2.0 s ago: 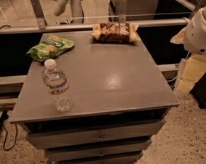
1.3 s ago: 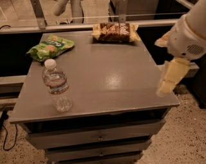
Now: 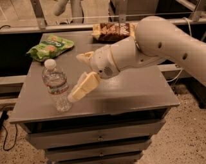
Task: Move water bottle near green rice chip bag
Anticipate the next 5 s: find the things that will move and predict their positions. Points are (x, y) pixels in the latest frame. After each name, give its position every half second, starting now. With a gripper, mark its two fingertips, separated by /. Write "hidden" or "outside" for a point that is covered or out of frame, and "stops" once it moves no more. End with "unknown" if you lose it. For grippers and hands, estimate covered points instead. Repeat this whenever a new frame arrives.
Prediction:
clear plastic water bottle: (57, 86) (57, 86) (57, 86) (60, 83) (69, 74) (78, 66) (80, 63) (81, 54) (82, 46) (76, 37) (69, 32)
robot gripper with yellow fingers: (70, 99)/(77, 57) (54, 103)/(65, 61) (46, 101)/(60, 65) (44, 93)/(59, 66) (55, 81)/(67, 60) (66, 69)/(75, 54) (70, 65)/(77, 52) (71, 57)/(79, 44) (73, 48)/(80, 36) (68, 38)/(74, 27) (61, 33)/(67, 23)

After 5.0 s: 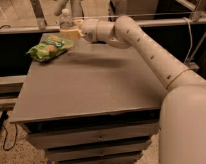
clear plastic water bottle: (69, 32) (66, 33) (63, 34) (63, 34) (63, 33) (68, 29) (71, 25) (68, 29) (64, 33) (64, 37) (64, 37)
robot gripper with yellow fingers: (61, 33)/(67, 23) (57, 33)/(64, 24) (54, 33)/(61, 25) (54, 33)/(61, 25) (54, 33)/(61, 25) (59, 29)/(66, 21) (61, 26)/(69, 17) (58, 29)/(66, 20) (55, 33)/(63, 24) (55, 36)/(63, 28) (54, 39)/(63, 29)

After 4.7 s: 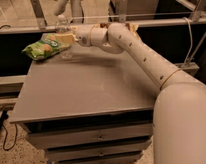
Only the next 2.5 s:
robot gripper with yellow fingers: (55, 37)/(63, 29) (54, 40)/(63, 29) (53, 43)/(67, 28) (55, 46)/(72, 26) (72, 46)/(86, 22) (87, 46)/(99, 18)

